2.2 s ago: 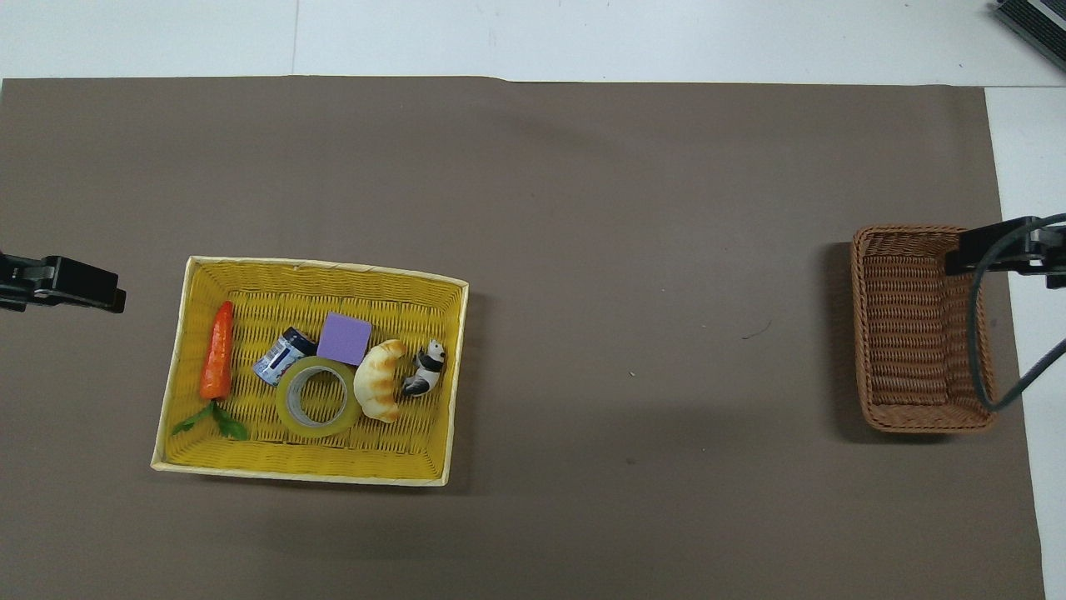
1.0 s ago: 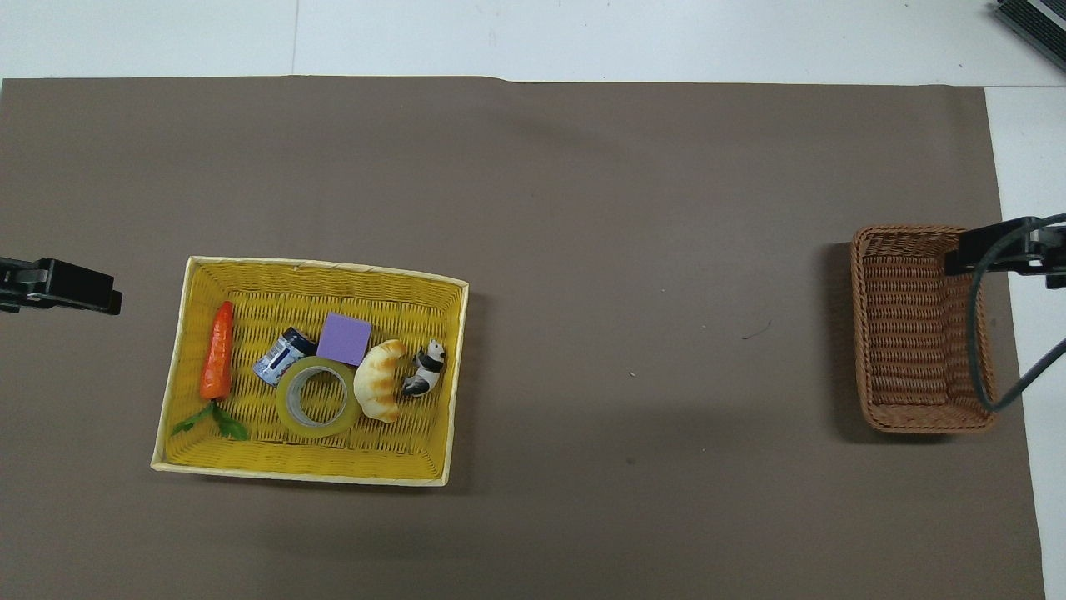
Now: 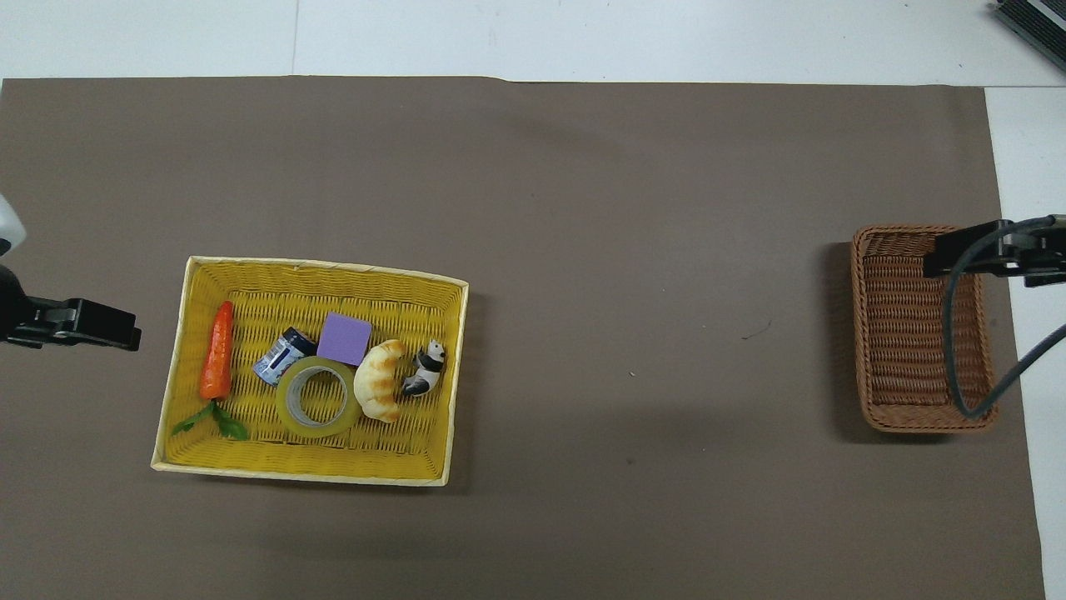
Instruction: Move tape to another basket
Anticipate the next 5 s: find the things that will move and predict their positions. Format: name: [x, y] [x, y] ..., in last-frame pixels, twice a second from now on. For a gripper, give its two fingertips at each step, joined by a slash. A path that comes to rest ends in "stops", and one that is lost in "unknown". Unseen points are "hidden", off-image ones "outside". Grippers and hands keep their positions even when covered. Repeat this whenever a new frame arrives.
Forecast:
yellow tape roll: [318, 397] [318, 397] [318, 397] [318, 397] [318, 397] [321, 398] [300, 374] [295, 356] [420, 382] [539, 403] [614, 403]
robot's left gripper: [130, 338]/[39, 336] [174, 353]/[90, 349] [239, 364]/[165, 365] [292, 392]/[225, 405] [314, 406]/[260, 424] [302, 407]/[288, 412] [275, 381]/[260, 386] [268, 360]/[251, 363] [399, 374]/[382, 375] [517, 409]/[499, 412] [585, 406]/[567, 408]
robot's right gripper: [1027, 274]/[933, 265] [1037, 274]/[943, 264] [1037, 274]/[943, 264] [1037, 274]/[943, 264] [1037, 274]/[943, 264] [1037, 274]/[943, 264] [1036, 274]/[942, 264] [996, 272]/[903, 275] [881, 275]/[801, 289] [747, 325]/[678, 344] [705, 359]/[641, 376]

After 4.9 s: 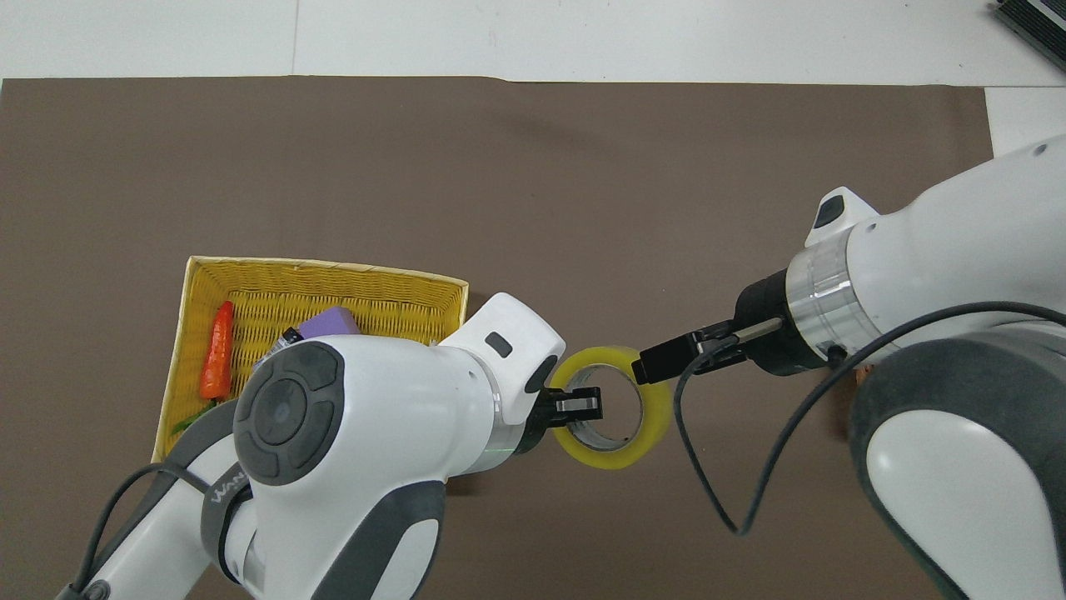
yellow tape roll: [608, 407] [642, 387] [653, 384] [685, 369] [787, 339] [900, 319] [932, 308] [931, 315] [918, 322] stops
robot's left gripper: [581, 406]/[563, 408] [614, 387]/[596, 390] [630, 380]/[579, 389] [518, 355]/[448, 382] [375, 325]/[304, 348] [241, 288]/[162, 304] [224, 287]/[141, 302] [142, 287]/[55, 298] [90, 309]/outside [97, 310]/[3, 309] [94, 319]/[1, 319]
robot's right gripper: [711, 353]/[646, 371] [705, 366]/[646, 383] [681, 376]/[659, 382] [687, 369]/[687, 369] [799, 332]/[799, 332] [913, 317]/[913, 317] [941, 307]/[941, 307] [935, 315]/[935, 315] [922, 323]/[921, 323] [949, 315]/[919, 316] [1001, 261]/[958, 268]

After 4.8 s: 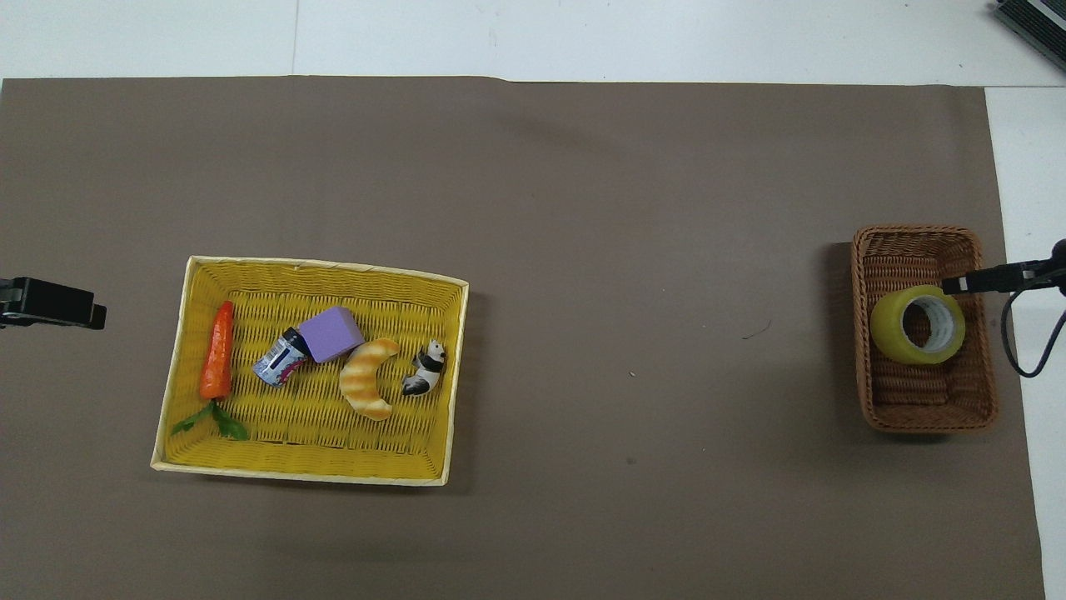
robot's left gripper: [94, 316]/[2, 316] [92, 323]/outside [85, 324]/outside [72, 324]/outside stops
robot's right gripper: [988, 281]/[948, 285] [1023, 218]/[969, 235] [1002, 188]/[934, 205] [1006, 211]/[924, 216] [1028, 278]/[939, 270] [1034, 295]/[945, 282] [1044, 299]/[950, 288] [1047, 311]/[953, 300] [1046, 312]/[953, 300] [1052, 313]/[959, 300] [1056, 311]/[962, 302]

